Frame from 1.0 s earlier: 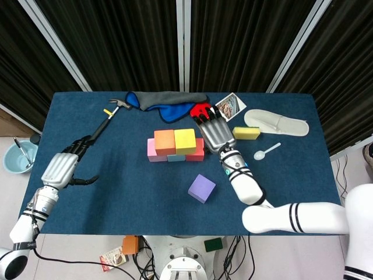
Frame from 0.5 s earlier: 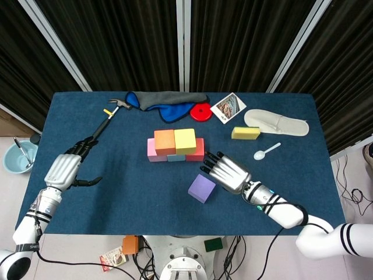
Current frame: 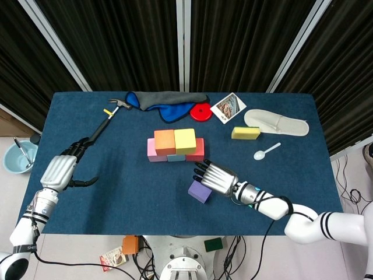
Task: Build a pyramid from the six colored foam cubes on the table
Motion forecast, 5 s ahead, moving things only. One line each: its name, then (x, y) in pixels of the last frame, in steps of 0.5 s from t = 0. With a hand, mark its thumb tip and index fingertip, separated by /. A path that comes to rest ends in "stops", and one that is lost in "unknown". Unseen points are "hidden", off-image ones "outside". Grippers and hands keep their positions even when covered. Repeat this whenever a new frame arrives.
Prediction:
purple foam cube: (202, 188) (201, 188) (193, 170) (187, 135) (173, 127) (174, 132) stops
right robot hand: (209, 191)/(194, 177) (210, 191)/(191, 179) (203, 175)/(188, 155) (197, 142)/(187, 117) (183, 134)/(174, 112) (184, 139)/(174, 117) (182, 139)/(171, 116) stops

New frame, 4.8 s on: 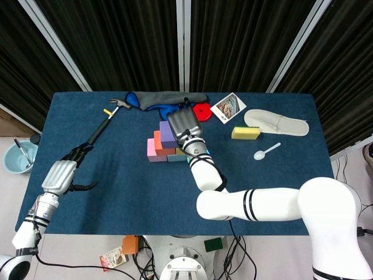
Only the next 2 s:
left robot hand: (98, 182)/(93, 147) (97, 182)/(93, 147) (97, 182)/(93, 147) (95, 181)/(90, 146) (88, 176)/(81, 142)
right robot hand: (181, 140)/(170, 116) (182, 140)/(171, 116) (183, 140)/(170, 115) (186, 137)/(170, 108) (196, 132)/(184, 98)

